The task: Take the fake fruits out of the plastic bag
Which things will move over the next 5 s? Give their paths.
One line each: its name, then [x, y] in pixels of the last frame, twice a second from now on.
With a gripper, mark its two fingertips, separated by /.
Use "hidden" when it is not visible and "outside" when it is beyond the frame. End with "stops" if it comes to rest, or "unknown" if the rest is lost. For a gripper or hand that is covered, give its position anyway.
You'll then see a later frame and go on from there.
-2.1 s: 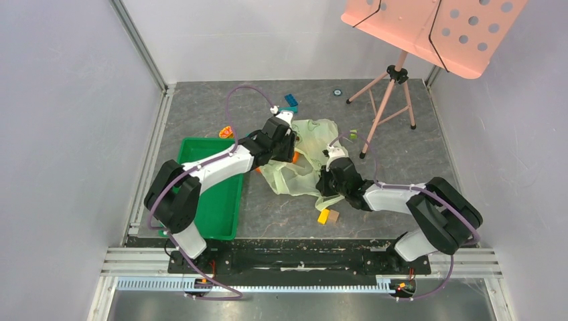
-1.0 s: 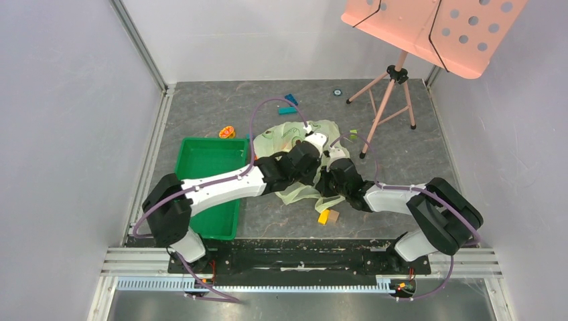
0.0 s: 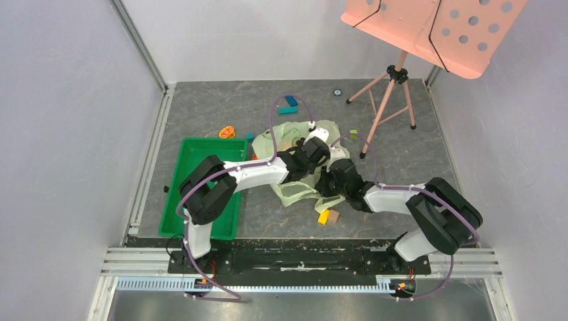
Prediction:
round fake orange: [288, 153] hidden hidden hidden hidden [290, 157] [290, 156] [289, 150] [284, 148] [280, 161] [279, 158]
robot's left gripper: [302, 158]/[310, 161] [295, 149]/[310, 157] [283, 139]/[299, 146] [275, 137]/[293, 144] [279, 144]/[297, 153] [279, 146]/[296, 154] [285, 146]/[302, 153] [288, 140]/[306, 146] [279, 129]/[297, 134] [277, 156]/[293, 159] [273, 147]/[287, 143]
robot's right gripper: [317, 186]/[317, 186] [316, 186]/[316, 186] [315, 186]/[315, 186] [314, 185]/[314, 185] [314, 185]/[314, 185] [313, 186]/[313, 186] [313, 186]/[313, 186] [314, 185]/[314, 185] [314, 185]/[314, 185] [320, 190]/[326, 188] [302, 181]/[314, 172]

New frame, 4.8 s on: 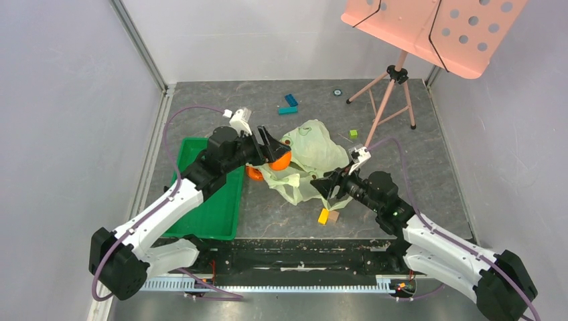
round fake orange: [279, 159] [280, 157] [281, 156] [281, 156] [280, 156] [276, 155] [257, 150] [229, 156] [226, 166] stops
robot's left gripper: [274, 150]/[289, 147] [273, 149]/[287, 143] [274, 152]/[289, 147] [274, 153]/[289, 147] [275, 151]/[291, 144] [277, 149]/[291, 144] [247, 144]/[264, 137] [213, 155]/[231, 145] [209, 166]/[225, 157] [212, 169]/[231, 160] [209, 160]/[230, 150]
robot's right gripper: [311, 181]/[323, 174] [286, 175]/[301, 164] [280, 166]/[297, 158] [275, 162]/[288, 157] [279, 158]/[289, 153] [280, 158]/[289, 152] [292, 160]/[310, 149] [300, 169]/[321, 160] [302, 175]/[323, 167] [303, 177]/[325, 168] [310, 178]/[328, 172]

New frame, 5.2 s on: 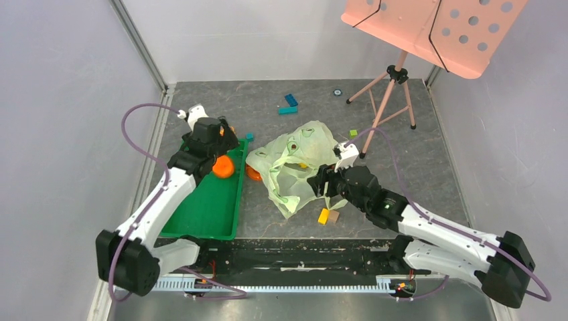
robot's left gripper: [211, 148]/[233, 138] [263, 147]/[279, 146] [294, 187]/[299, 188] [287, 196]/[292, 197] [291, 197]/[291, 197] [283, 207]/[283, 207] stops
robot's right gripper: [309, 178]/[323, 173] [301, 179]/[307, 178] [300, 173]/[304, 172] [304, 167]/[308, 166] [299, 180]/[299, 179] [303, 164]/[303, 163] [311, 142]/[313, 142] [326, 118]/[329, 118] [298, 146]/[301, 144] [298, 176]/[301, 175] [302, 174]/[305, 173]

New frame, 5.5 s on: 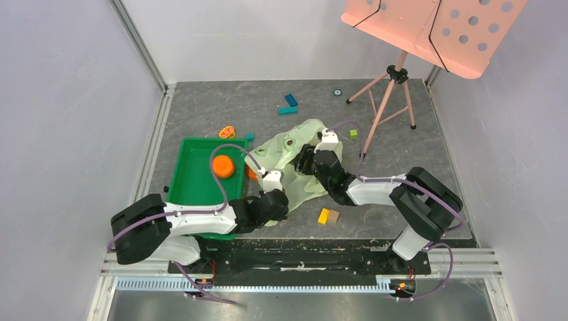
oblong yellow fake fruit: hidden [304, 158] [304, 158] [309, 162] [315, 167] [307, 175] [307, 186] [310, 198] [310, 198] [307, 201] [287, 192]
robot's left gripper: [286, 206]/[286, 206] [287, 206]/[287, 206] [286, 207]/[286, 207] [286, 207]/[286, 207] [288, 209]/[288, 209] [293, 203]/[301, 205] [289, 195]/[303, 197] [288, 196]/[306, 194] [293, 192]/[310, 189] [302, 190]/[310, 189] [281, 178]/[290, 176]
robot's right gripper: [295, 156]/[307, 156] [300, 147]/[317, 150] [302, 147]/[317, 150] [304, 148]/[314, 149] [314, 160]/[325, 160] [300, 172]/[309, 170] [304, 191]/[310, 186] [306, 204]/[311, 197] [303, 206]/[306, 198] [302, 207]/[304, 199] [303, 208]/[309, 194]

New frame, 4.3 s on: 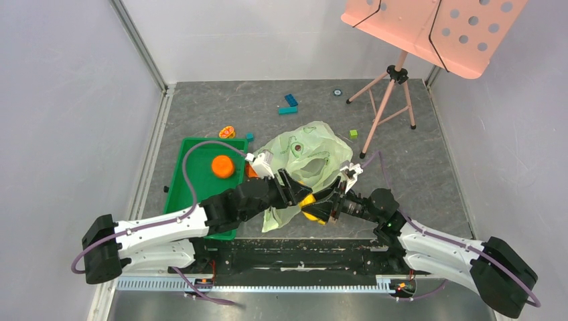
oblong yellow fake fruit: [308, 200] [304, 202] [258, 175] [236, 182] [223, 197] [226, 204] [230, 207] stops
robot's left gripper: [299, 191]/[311, 189] [298, 190]/[307, 188] [246, 162]/[256, 159] [220, 169]/[232, 168] [215, 185]/[227, 183] [219, 196]/[230, 193] [216, 201]/[235, 195] [218, 186]/[240, 177] [250, 180]/[274, 181] [267, 186]/[291, 191] [287, 191]/[287, 191]
robot's right gripper: [302, 207]/[304, 199] [302, 207]/[306, 196] [304, 209]/[311, 195] [303, 211]/[312, 197] [304, 211]/[313, 197] [303, 211]/[314, 197] [304, 210]/[315, 196] [305, 199]/[320, 188] [305, 180]/[320, 174] [312, 178]/[330, 170] [319, 178]/[336, 170]

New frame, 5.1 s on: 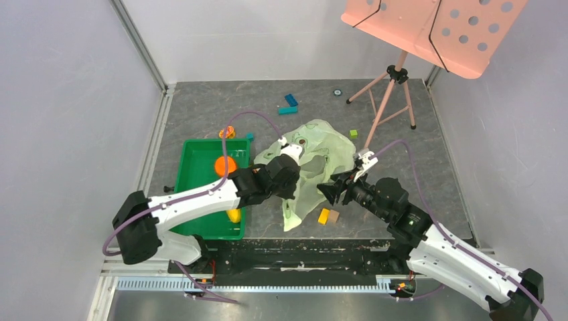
pale green plastic bag: [307, 168] [328, 183] [318, 190] [316, 192] stops
robot's left gripper: [295, 187]/[295, 187] [323, 205]/[323, 205] [295, 213]/[297, 214] [283, 207]/[301, 219] [273, 155]/[291, 157] [278, 163]/[294, 163] [284, 161]/[300, 160] [289, 166]/[301, 166] [294, 174]/[296, 173] [293, 174]/[296, 174] [287, 170]/[293, 169]
robot's right gripper: [318, 184]/[329, 176] [322, 190]/[326, 186] [323, 196]/[329, 194] [313, 190]/[325, 188] [308, 185]/[325, 184] [305, 185]/[323, 183] [301, 179]/[320, 178] [302, 178]/[321, 178] [292, 183]/[309, 180] [295, 185]/[308, 182] [311, 181]/[326, 176]

